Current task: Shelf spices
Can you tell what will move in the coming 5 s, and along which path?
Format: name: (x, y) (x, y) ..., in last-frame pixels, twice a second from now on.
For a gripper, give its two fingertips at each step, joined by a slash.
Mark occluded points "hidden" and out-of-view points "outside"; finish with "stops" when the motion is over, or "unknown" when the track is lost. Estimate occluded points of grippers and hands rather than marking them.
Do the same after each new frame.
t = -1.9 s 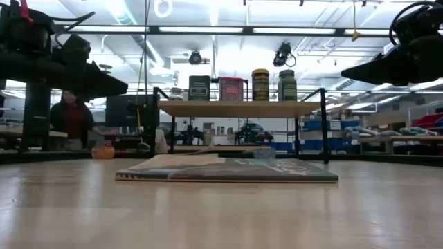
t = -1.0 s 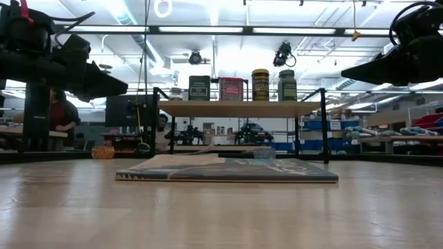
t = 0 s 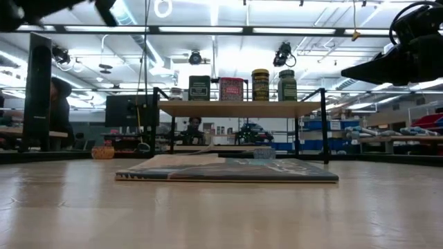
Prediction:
small clear glass jar: (176, 95) (176, 95) (176, 95) (176, 95) (176, 95) (176, 95) (173, 87) (169, 50) (172, 35) (182, 81) (185, 135)
robot's left gripper: outside (198, 5)/outside (186, 46)/(189, 45) (178, 77)/(184, 79) (175, 101)/(181, 101) (179, 102)/(183, 102) (176, 96)/(180, 96) (175, 47)/(179, 43) (178, 28)/(179, 19) (191, 83)/(192, 75) (191, 146)/(191, 147)

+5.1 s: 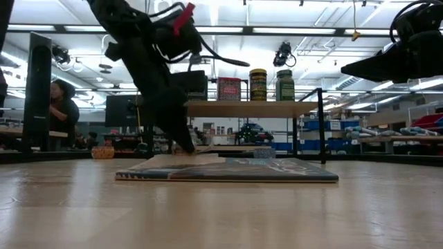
robot's left gripper: (191, 151)/(192, 153) (191, 153)/(193, 155) (188, 153)/(189, 156) (190, 156)/(193, 158) (187, 159)/(191, 161) (191, 151)/(198, 151) (199, 87)/(208, 80) (182, 69)/(191, 64) (186, 53)/(195, 48) (186, 48)/(196, 44) (196, 66)/(203, 65)
robot's right gripper: (345, 69)/(341, 71) (345, 69)/(341, 71) (345, 69)/(341, 71) (345, 69)/(341, 71) (345, 69)/(341, 71) (345, 69)/(341, 71) (345, 69)/(341, 71) (345, 69)/(341, 70) (345, 68)/(341, 70) (343, 36)/(340, 50) (347, 19)/(341, 35)

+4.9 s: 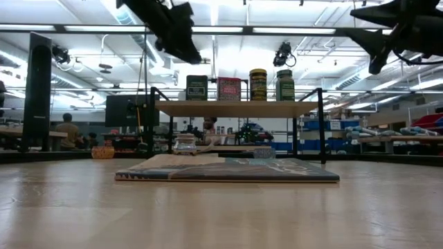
dark green black pepper tin: (197, 89) (197, 89) (199, 89) (200, 89) (208, 66) (220, 37) (233, 37) (239, 94) (237, 122) (237, 138) (236, 139)
robot's left gripper: (193, 63)/(201, 62) (202, 78)/(207, 79) (198, 83)/(203, 84) (200, 100)/(203, 100) (207, 89)/(208, 89) (225, 48)/(227, 46) (236, 50)/(238, 46) (244, 119)/(247, 118) (243, 144)/(245, 146) (235, 159)/(237, 161) (233, 158)/(237, 163)
robot's right gripper: (349, 16)/(342, 32) (345, 25)/(339, 40) (345, 25)/(339, 40) (345, 26)/(339, 41) (345, 25)/(339, 40) (345, 21)/(340, 37) (341, 32)/(338, 46) stops

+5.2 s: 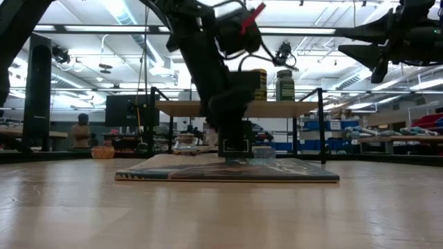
red smoked paprika tin: hidden (229, 91) (229, 91) (229, 91) (230, 90) (231, 89) (235, 86) (261, 85) (288, 85) (290, 108) (286, 133)
robot's left gripper: (236, 145)/(243, 149) (236, 55)/(245, 54) (224, 63)/(235, 65) (219, 74)/(230, 72) (224, 90)/(235, 88) (228, 92)/(234, 90) (232, 73)/(238, 71) (245, 41)/(250, 35) (284, 68)/(291, 62) (286, 126)/(293, 125) (283, 127)/(290, 128)
robot's right gripper: (340, 36)/(338, 49) (343, 27)/(337, 49) (344, 21)/(336, 53) (337, 32)/(331, 61) (336, 30)/(330, 60) (336, 29)/(330, 59) (336, 28)/(330, 58) (337, 26)/(331, 52) stops

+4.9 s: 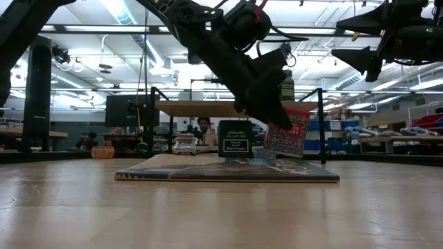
red smoked paprika tin: (287, 131) (284, 140) stops
yellow-lidded spice jar: hidden hidden (258, 86) (259, 86) (259, 83) (255, 76) (251, 70) (229, 71) (195, 77) (165, 98) (162, 122)
robot's left gripper: (283, 127)/(291, 127) (283, 125)/(296, 123) (276, 44)/(289, 39) (248, 70)/(266, 66) (257, 85)/(276, 79) (259, 81)/(276, 75) (263, 71)/(273, 66) (218, 26)/(226, 21) (198, 35)/(207, 29) (169, 85)/(177, 79) (163, 115)/(173, 111)
robot's right gripper: (335, 27)/(330, 52) (336, 27)/(330, 52) (335, 26)/(330, 51) (332, 32)/(328, 56) (332, 33)/(328, 56) (332, 33)/(328, 56) (332, 33)/(328, 56) (332, 33)/(328, 56) (332, 33)/(328, 56) (332, 32)/(328, 55) (329, 38)/(326, 59)

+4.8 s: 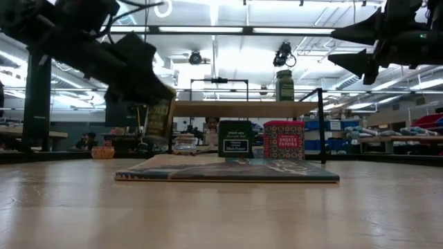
yellow-lidded spice jar: (160, 114) (165, 133) stops
green spice bottle: (285, 86) (285, 86) (285, 86) (285, 86) (285, 86) (284, 86) (283, 86) (283, 85) (283, 81) (305, 93) (327, 104)
robot's left gripper: (163, 103)/(172, 97) (168, 123)/(179, 120) (167, 117)/(186, 110) (167, 63)/(185, 50) (148, 18)/(163, 3) (148, 22)/(163, 10) (148, 22)/(163, 10) (148, 23)/(163, 10) (148, 23)/(163, 10) (148, 28)/(164, 17) (148, 29)/(164, 20)
robot's right gripper: (330, 36)/(327, 57) (328, 38)/(326, 59) (329, 37)/(326, 59) (321, 29)/(325, 46) (295, 55)/(308, 62) (275, 73)/(291, 77) (270, 78)/(286, 81) (272, 82)/(280, 85) (270, 61)/(278, 67) (304, 41)/(313, 46) (312, 91)/(325, 96)

